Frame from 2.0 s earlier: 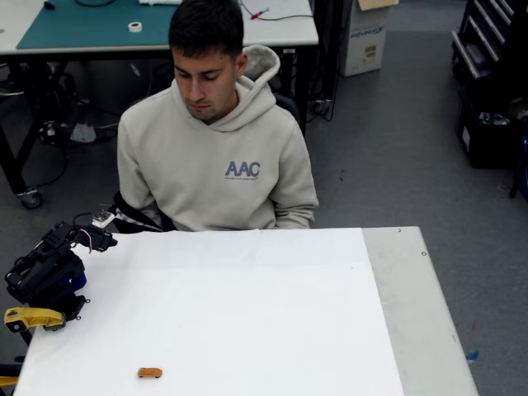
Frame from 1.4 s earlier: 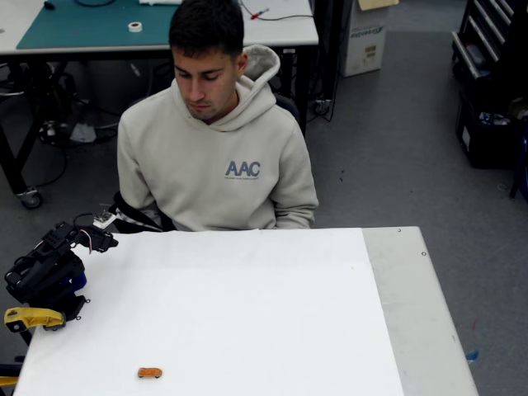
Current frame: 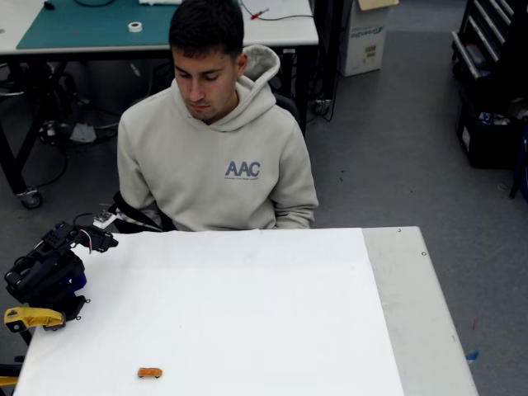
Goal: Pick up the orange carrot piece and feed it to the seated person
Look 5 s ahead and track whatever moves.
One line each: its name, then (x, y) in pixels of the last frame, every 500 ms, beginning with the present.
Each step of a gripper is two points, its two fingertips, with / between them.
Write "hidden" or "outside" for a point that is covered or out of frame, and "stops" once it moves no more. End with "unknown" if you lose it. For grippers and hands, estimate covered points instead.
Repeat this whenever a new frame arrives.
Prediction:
gripper: (118, 243)/(118, 243) (117, 243)/(117, 243) (118, 243)/(118, 243) (121, 241)/(121, 241) (141, 232)/(141, 232) (166, 266)/(166, 266) (168, 297)/(168, 297) (160, 330)/(160, 330) (156, 355)/(156, 355) (149, 362)/(149, 362) (150, 363)/(145, 372)

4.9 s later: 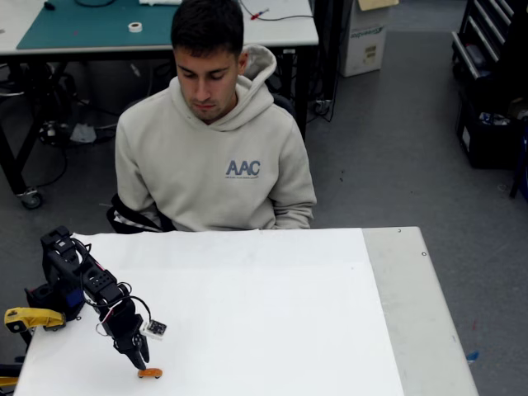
orange carrot piece: (150, 373) (150, 373) (150, 373) (150, 375) (153, 375) (156, 376) (164, 366) (191, 314) (212, 235) (219, 172) (205, 135)
gripper: (150, 363)/(146, 369) (151, 365)/(146, 377) (151, 367)/(146, 378) (147, 370)/(141, 382) (146, 370)/(140, 382) (148, 374)/(145, 378) (156, 374)/(153, 379) (187, 321)/(186, 324) (214, 237)/(215, 238) (225, 172)/(226, 172) (212, 136)/(212, 134)

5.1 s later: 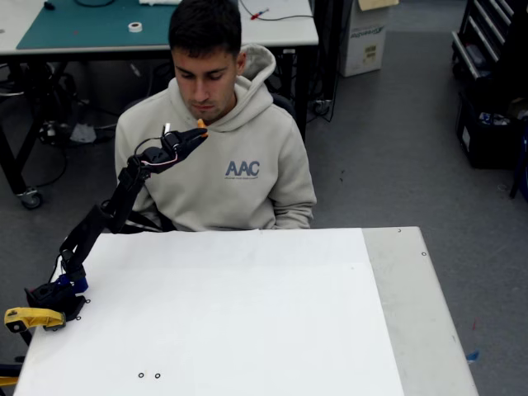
gripper: (209, 133)/(209, 130) (203, 128)/(202, 125) (204, 129)/(204, 126) (204, 129)/(203, 125) (203, 128)/(202, 124) (205, 129)/(203, 118) (213, 137)/(211, 125) (219, 145)/(217, 135) (218, 145)/(218, 145) (216, 143)/(216, 143) (203, 154)/(203, 154)

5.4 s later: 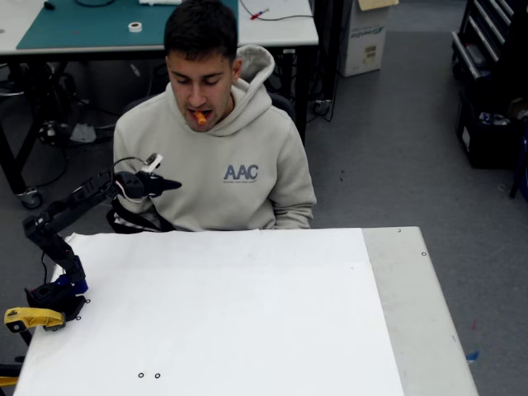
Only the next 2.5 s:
gripper: (183, 183)/(183, 183) (150, 222)/(150, 222) (139, 250)/(139, 250) (131, 254)/(131, 254) (131, 254)/(131, 254) (127, 249)/(127, 249)

